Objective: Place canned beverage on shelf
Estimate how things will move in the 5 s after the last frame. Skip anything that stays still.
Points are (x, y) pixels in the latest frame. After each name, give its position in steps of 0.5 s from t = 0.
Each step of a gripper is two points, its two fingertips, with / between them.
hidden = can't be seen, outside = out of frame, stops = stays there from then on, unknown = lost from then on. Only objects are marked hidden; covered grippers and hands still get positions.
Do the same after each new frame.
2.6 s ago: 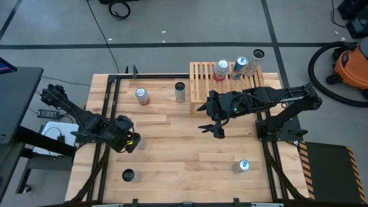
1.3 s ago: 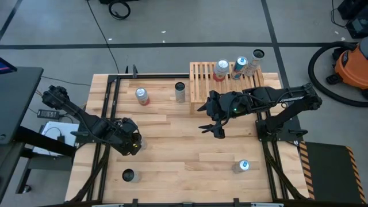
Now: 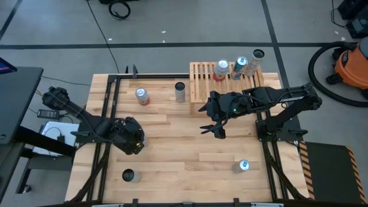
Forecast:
silver can with black top: (140, 140) (147, 131) (154, 121) (160, 117) (165, 113) (167, 111) (168, 110) (168, 110) (168, 110) (168, 110) (171, 98)
robot's left gripper: (137, 132)/(143, 139) (144, 122)/(149, 130) (149, 114)/(154, 122) (155, 108)/(159, 117) (160, 105)/(163, 114) (162, 103)/(164, 114) (163, 103)/(165, 114) (165, 103)/(167, 113) (165, 102)/(167, 114) stops
robot's right gripper: (200, 128)/(199, 112) (200, 128)/(199, 112) (199, 128)/(198, 112) (196, 124)/(195, 107) (180, 121)/(180, 105) (171, 117)/(172, 102) (170, 120)/(169, 105) (169, 119)/(168, 105) (169, 117)/(168, 106) (169, 115)/(169, 105) (171, 118)/(171, 107)

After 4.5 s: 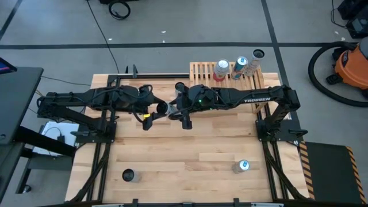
silver can with black top: (168, 110) (171, 98) (174, 86) (178, 71) (190, 56) (198, 58) (201, 69) (201, 71) (202, 72) stops
robot's left gripper: (165, 102)/(167, 114) (167, 100)/(168, 113) (156, 97)/(157, 111) (154, 99)/(155, 112) stops
robot's right gripper: (169, 115)/(169, 105) (171, 118)/(171, 107) (171, 100)/(173, 90) (177, 73)/(182, 64) (183, 55)/(189, 47) (199, 59)/(205, 51) (197, 69)/(203, 62) (198, 72)/(204, 65) (199, 71)/(206, 65) (200, 73)/(208, 67) (199, 75)/(208, 68)

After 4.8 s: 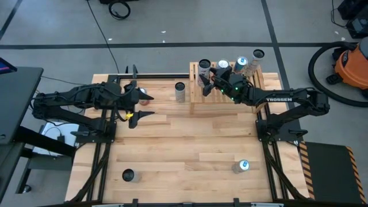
robot's right gripper: (200, 74)/(208, 67) (199, 76)/(207, 68) (199, 73)/(208, 66) (205, 71)/(214, 64) (206, 65)/(215, 57) (204, 61)/(213, 53) (201, 69)/(210, 60) (201, 72)/(209, 64) (202, 74)/(210, 66) stops

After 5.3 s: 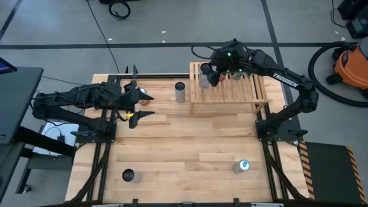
silver can with black top: (205, 76) (205, 75) (206, 72) (206, 71) (206, 70) stops
robot's right gripper: (204, 73)/(209, 65) (204, 72)/(208, 63) (207, 69)/(209, 60) (207, 68)/(208, 59) (204, 67)/(205, 59) (206, 66)/(208, 57) (206, 66)/(207, 57) (206, 66)/(207, 57) (206, 65)/(208, 55) (205, 64)/(207, 53) (206, 60)/(209, 48)

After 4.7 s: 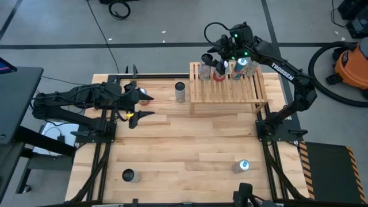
robot's right gripper: (205, 64)/(207, 52) (209, 60)/(211, 48) (215, 86)/(214, 74) (223, 114)/(224, 102) (224, 128)/(227, 115) (202, 146)/(203, 131) (195, 145)/(195, 130) (194, 144)/(195, 129) (193, 140)/(195, 125) stops

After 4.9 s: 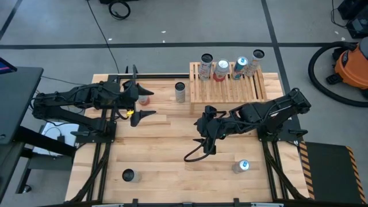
robot's left gripper: (154, 94)/(157, 111) (154, 93)/(157, 110) (154, 89)/(158, 106) (159, 73)/(166, 89) (168, 67)/(174, 82) (175, 72)/(180, 86) (177, 75)/(182, 87) (178, 78)/(183, 90) (179, 80)/(183, 92) (179, 82)/(183, 93) (179, 83)/(182, 91)
robot's right gripper: (194, 140)/(195, 125) (193, 140)/(195, 125) (193, 140)/(195, 125) (194, 132)/(197, 118) (199, 119)/(203, 105) (202, 113)/(207, 100) stops

